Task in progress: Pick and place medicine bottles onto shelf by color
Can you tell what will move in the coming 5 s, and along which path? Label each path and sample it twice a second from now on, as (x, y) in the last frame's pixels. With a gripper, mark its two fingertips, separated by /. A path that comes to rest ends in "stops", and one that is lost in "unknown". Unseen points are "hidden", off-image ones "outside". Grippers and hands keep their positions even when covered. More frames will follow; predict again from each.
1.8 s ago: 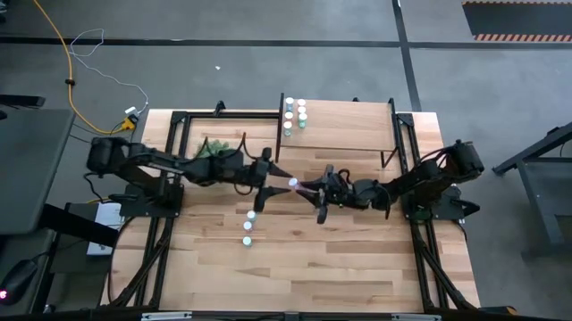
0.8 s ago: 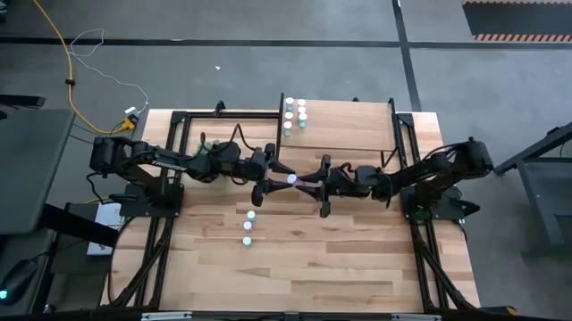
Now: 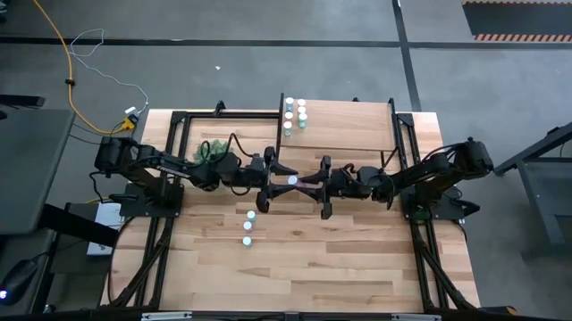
pink bottle with white cap: (293, 182) (293, 181) (293, 180) (294, 171) (296, 153) (300, 137) stops
robot's left gripper: (298, 174)/(296, 186) (297, 174)/(297, 185) (297, 177)/(297, 184) (297, 169)/(297, 176) (299, 150)/(301, 156) (302, 134)/(305, 139) (301, 127)/(304, 132) (302, 129)/(305, 134) (301, 127)/(305, 134) (300, 123)/(308, 135) (299, 118)/(307, 132)
robot's right gripper: (297, 188)/(297, 182) (297, 188)/(297, 182) (297, 188)/(297, 181) (297, 182)/(300, 170) (312, 168)/(319, 158) stops

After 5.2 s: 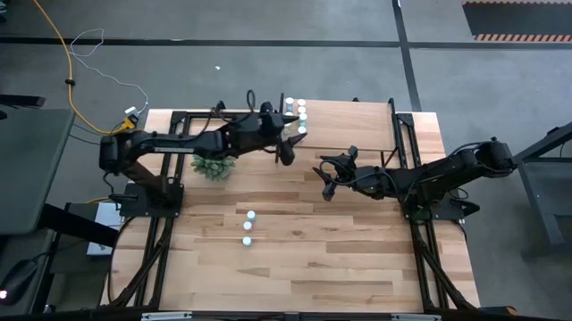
robot's left gripper: (299, 118)/(307, 133) (271, 159)/(273, 176) (250, 203)/(251, 218) (255, 205)/(252, 220) (255, 204)/(253, 219) (255, 204)/(253, 219) (254, 207)/(251, 219) (253, 209)/(251, 218) (254, 211)/(253, 217) (267, 179)/(267, 186) (288, 141)/(288, 148)

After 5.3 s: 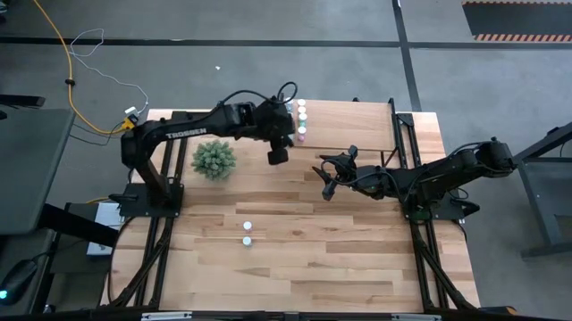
robot's left gripper: (289, 133)/(290, 139) (288, 129)/(289, 136) (288, 129)/(290, 136) (287, 127)/(289, 137) (284, 124)/(287, 136) (269, 144)/(271, 156) (251, 213)/(249, 226) (252, 217)/(251, 230) (249, 218)/(248, 230) stops

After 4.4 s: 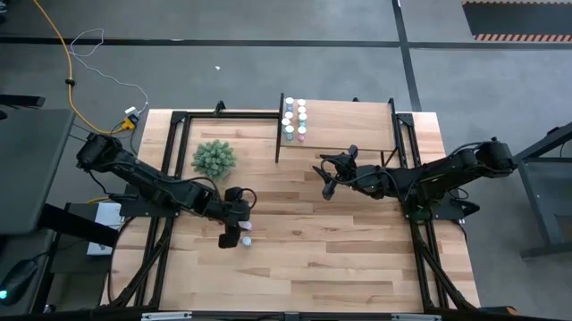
robot's left gripper: (249, 218)/(247, 230) (248, 219)/(244, 232) (250, 220)/(246, 232) (250, 219)/(246, 231) (252, 223)/(248, 234) (252, 225)/(249, 234) (254, 226)/(251, 231) (278, 169)/(277, 177) (313, 118)/(314, 126) (322, 119)/(324, 125) (313, 120)/(315, 127)
robot's right gripper: (313, 166)/(319, 156) (313, 166)/(319, 156) (313, 166)/(319, 156) (313, 166)/(319, 156) (313, 166)/(319, 156) (313, 166)/(320, 156) (313, 166)/(320, 156) (324, 164)/(331, 154) stops

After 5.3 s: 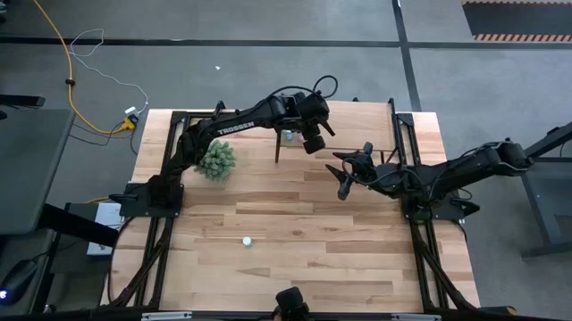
robot's left gripper: (313, 122)/(315, 128) (315, 120)/(318, 126) (316, 122)/(319, 128) (318, 116)/(323, 126) (313, 102)/(319, 115) (319, 142)/(319, 158) (299, 168)/(298, 185) (246, 192)/(244, 207) (234, 225)/(231, 239) (237, 236)/(236, 249) (245, 239)/(245, 249)
robot's right gripper: (326, 164)/(332, 154) (326, 164)/(332, 154) (326, 164)/(332, 154) (326, 164)/(332, 154) (326, 164)/(332, 154) (325, 166)/(331, 156) (325, 170)/(330, 160) (315, 173)/(320, 162) stops

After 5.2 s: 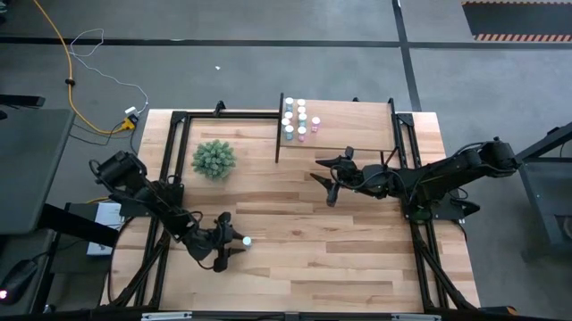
green bottle with white cap: (247, 242) (247, 242) (251, 240) (256, 238) (272, 224) (290, 199) (290, 193) stops
robot's left gripper: (246, 240)/(245, 250) (251, 238)/(251, 249) (252, 239)/(251, 246) (252, 239)/(252, 245) (278, 225)/(277, 231) (299, 195)/(299, 202) (296, 189)/(297, 196) stops
robot's right gripper: (310, 174)/(315, 162) (311, 173)/(315, 162) (311, 173)/(315, 162) (310, 173)/(315, 162) (309, 179)/(313, 168) (305, 192)/(306, 180) (299, 201)/(300, 189) (285, 203)/(285, 191) stops

